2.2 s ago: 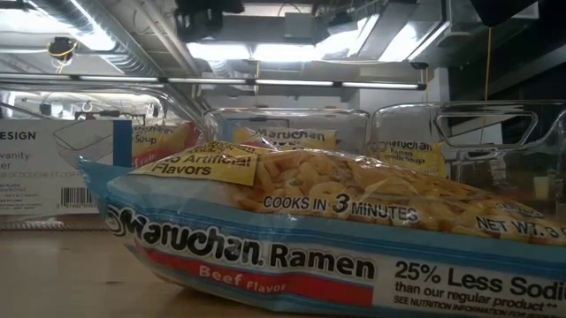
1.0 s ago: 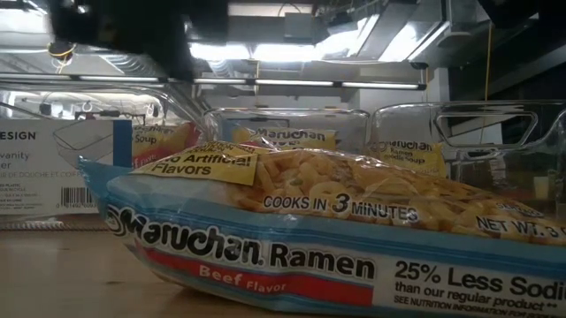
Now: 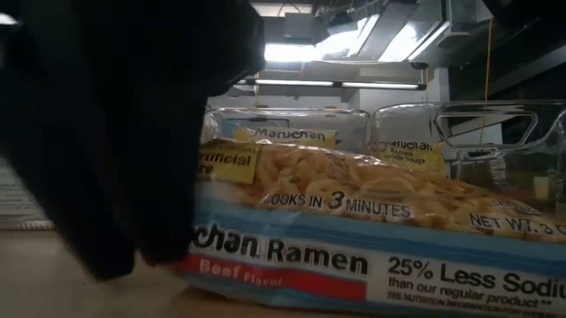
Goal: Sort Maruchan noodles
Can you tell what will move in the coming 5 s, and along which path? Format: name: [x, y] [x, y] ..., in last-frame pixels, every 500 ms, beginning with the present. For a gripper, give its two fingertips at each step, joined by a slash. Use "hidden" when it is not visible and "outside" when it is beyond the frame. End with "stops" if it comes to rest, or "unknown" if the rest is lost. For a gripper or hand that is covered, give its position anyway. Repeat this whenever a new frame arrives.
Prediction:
blue beef ramen packet: [344, 223] [364, 231] [354, 223] [306, 46] [319, 28] [291, 75] [284, 114] [285, 122] stops
robot's left gripper: [127, 258]/[171, 241] [175, 195]/[217, 169] [189, 172]/[190, 172] outside outside [290, 50]/[290, 50] [243, 99]/[243, 99] [245, 101]/[247, 99] [200, 98]/[202, 93] [228, 98]/[228, 99] [258, 111]/[258, 111]

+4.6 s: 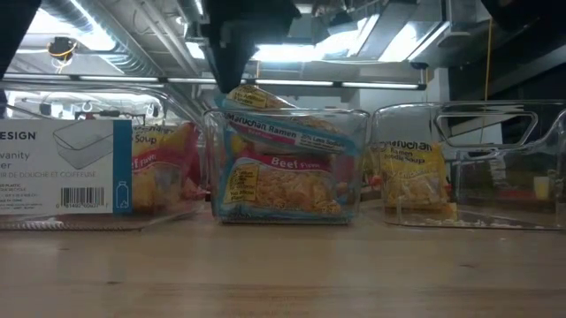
blue beef ramen packet: [287, 124] [287, 124] [286, 127] [285, 131] [285, 135] [284, 145] [284, 156] [284, 162] stops
robot's left gripper: [230, 102]/[230, 102] [257, 118]/[257, 118] [263, 115]/[263, 115] [288, 102]/[288, 102] [272, 103]/[272, 103] [274, 130]/[274, 130] [278, 134]/[278, 134] [222, 10]/[222, 10] outside [29, 37]/[27, 34] outside

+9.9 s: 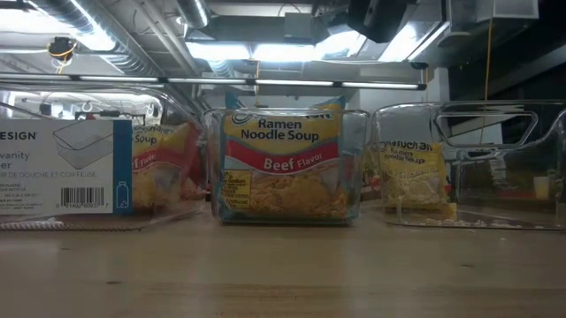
yellow chicken ramen packet: hidden hidden hidden hidden hidden hidden hidden hidden hidden [514, 34] [431, 105]
robot's right gripper: outside outside outside [351, 14]/[351, 18] outside outside outside outside outside outside [427, 77]/[427, 77]

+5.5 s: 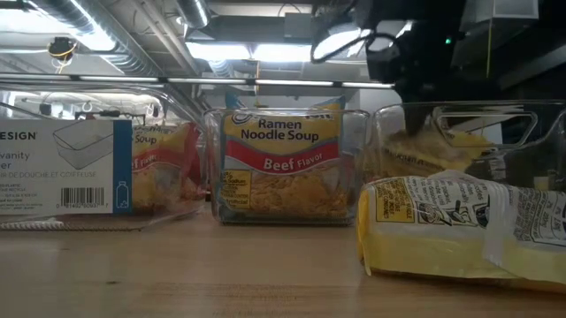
yellow chicken ramen packet: [431, 156] [423, 163] [416, 171] [410, 175] [409, 177] [414, 172] [416, 177] stops
yellow chicken ramen packet: [474, 229] [474, 229] [474, 229] [474, 229] [474, 229] [474, 229] [474, 229] [474, 229] [474, 229] [447, 233] [432, 155]
robot's right gripper: [412, 133]/[412, 133] [388, 140]/[383, 136] [373, 77]/[368, 85] [417, 156]/[411, 154] [420, 189]/[414, 187] [410, 147]/[410, 147] [404, 110]/[404, 110] [493, 56]/[492, 57] outside outside outside/[553, 255]

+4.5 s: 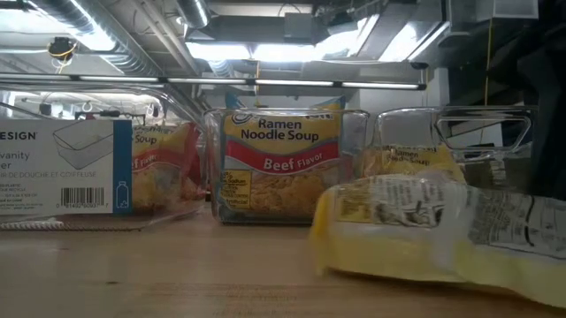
yellow chicken ramen packet: [447, 233] [432, 155] [417, 76] [405, 13] hidden [401, 63] [459, 100] [444, 117] [428, 130] [429, 150] [434, 174]
clear plastic bin: [465, 167] [465, 167] [465, 167] [465, 167] [465, 167] [465, 167] [465, 167] [465, 167] [465, 167] [460, 168] [452, 169]
robot's right gripper: outside outside/[553, 255] [561, 178]/[560, 178] outside outside [411, 36]/[411, 36] [479, 62]/[479, 62] [441, 79]/[441, 79] [426, 94]/[426, 95] [398, 117]/[399, 118] [389, 126]/[398, 129]

